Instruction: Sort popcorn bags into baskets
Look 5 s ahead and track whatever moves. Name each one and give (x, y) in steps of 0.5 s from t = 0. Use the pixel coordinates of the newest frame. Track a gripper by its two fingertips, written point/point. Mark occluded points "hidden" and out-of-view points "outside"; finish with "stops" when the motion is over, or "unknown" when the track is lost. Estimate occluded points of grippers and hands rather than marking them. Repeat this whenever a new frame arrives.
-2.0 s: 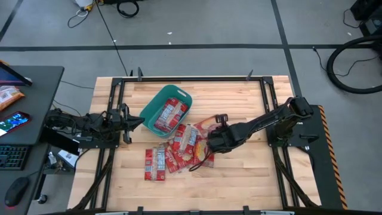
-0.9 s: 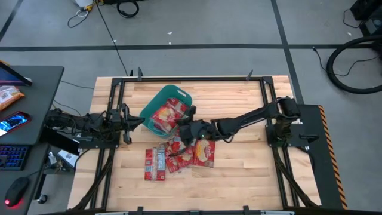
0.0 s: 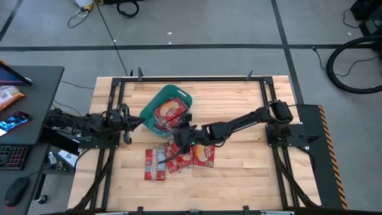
red popcorn bag: (185, 139) (185, 139) (185, 139) (186, 138) (186, 137) (187, 136) (186, 136) (180, 137) (171, 120) (166, 112) (166, 113)
robot's right gripper: (172, 133)/(173, 126) (180, 145)/(180, 135) (183, 152)/(183, 140) (184, 156)/(183, 146) (180, 152)/(181, 144) (184, 149)/(184, 142) (185, 147)/(185, 146) (176, 138)/(176, 138) (169, 116)/(169, 116) (168, 102)/(168, 102) (163, 118)/(164, 115)

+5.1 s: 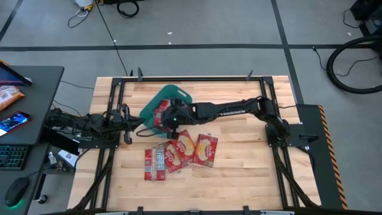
red popcorn bag: (205, 150) (205, 150) (205, 150) (205, 150) (205, 150) (206, 150) (207, 150) (200, 143) (194, 137) (176, 118) (170, 116)
robot's right gripper: (163, 120)/(164, 117) (173, 135)/(173, 132) (201, 149)/(201, 144) (212, 148)/(213, 139) (203, 138)/(204, 131) (200, 137)/(202, 130) (202, 138)/(204, 131) (204, 135)/(204, 135) (191, 129)/(191, 129) (172, 110)/(172, 110) (166, 107)/(166, 107)

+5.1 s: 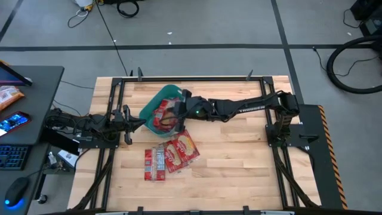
robot's left gripper: (146, 120)/(146, 121) (146, 120)/(146, 121) (146, 120)/(146, 121) (146, 120)/(146, 121) (141, 142)/(141, 143) (149, 154)/(148, 155) (148, 168)/(147, 169) (148, 164)/(144, 170) (149, 165)/(144, 169) (149, 161)/(144, 164) (147, 164)/(147, 164)
robot's right gripper: (167, 109)/(167, 109) (170, 106)/(171, 105) (173, 121)/(174, 117) (178, 144)/(180, 140) (184, 142)/(185, 138) (197, 127)/(199, 122) (190, 134)/(191, 129) (187, 138)/(189, 134) stops

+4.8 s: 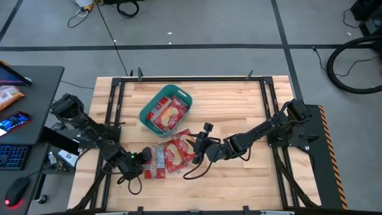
red popcorn bag: (155, 162) (159, 152) (163, 141) (167, 131) (168, 122) (168, 115) stops
robot's left gripper: (147, 162)/(145, 163) (148, 166)/(148, 166) (150, 160)/(150, 160) (158, 133)/(158, 133) (158, 111)/(158, 111) (160, 112)/(162, 117) (164, 148)/(162, 153) (159, 161)/(156, 167) (155, 162)/(153, 167) (162, 158)/(159, 163) (165, 155)/(161, 160)
robot's right gripper: (186, 139)/(188, 134) (186, 139)/(188, 135) (186, 139)/(188, 134) (187, 135)/(189, 131) (187, 136)/(189, 131) (187, 136)/(189, 131) (189, 139)/(190, 135) (179, 129)/(181, 125) (179, 110)/(181, 106) (187, 113)/(189, 109) (194, 128)/(196, 124)

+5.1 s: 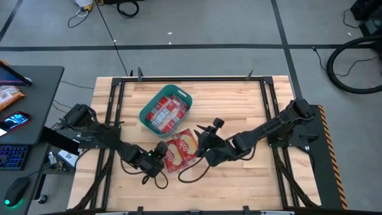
red popcorn bag: (173, 156) (173, 155) (174, 145) (171, 124) (169, 107) (173, 112) stops
robot's left gripper: (165, 155)/(161, 159) (165, 154)/(164, 155) (163, 158)/(163, 158) (161, 117)/(162, 118) (159, 108)/(160, 111) (161, 117)/(162, 123) (155, 124)/(155, 130) (152, 125)/(151, 132) (148, 137)/(146, 143) (149, 130)/(149, 136) (149, 129)/(148, 136)
robot's right gripper: (194, 129)/(197, 125) (195, 137)/(198, 132) (199, 138)/(202, 134) (201, 138)/(204, 134) (199, 140)/(201, 135) (192, 142)/(194, 137) (186, 142)/(188, 137) (179, 143)/(180, 139) (177, 143)/(179, 138) (176, 145)/(178, 140) (185, 146)/(188, 142)

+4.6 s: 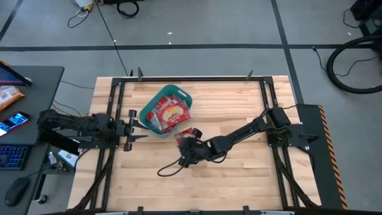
red popcorn bag: (190, 145) (191, 144) (194, 142) (201, 137) (202, 135) stops
robot's right gripper: (178, 146)/(180, 141) (187, 145)/(189, 142) (199, 142)/(202, 139) (207, 132)/(210, 129) (201, 131)/(204, 127) (199, 134)/(202, 131) (197, 139)/(200, 135) (194, 140)/(196, 136) (192, 143)/(195, 138) (200, 143)/(204, 136) (204, 140)/(205, 139)

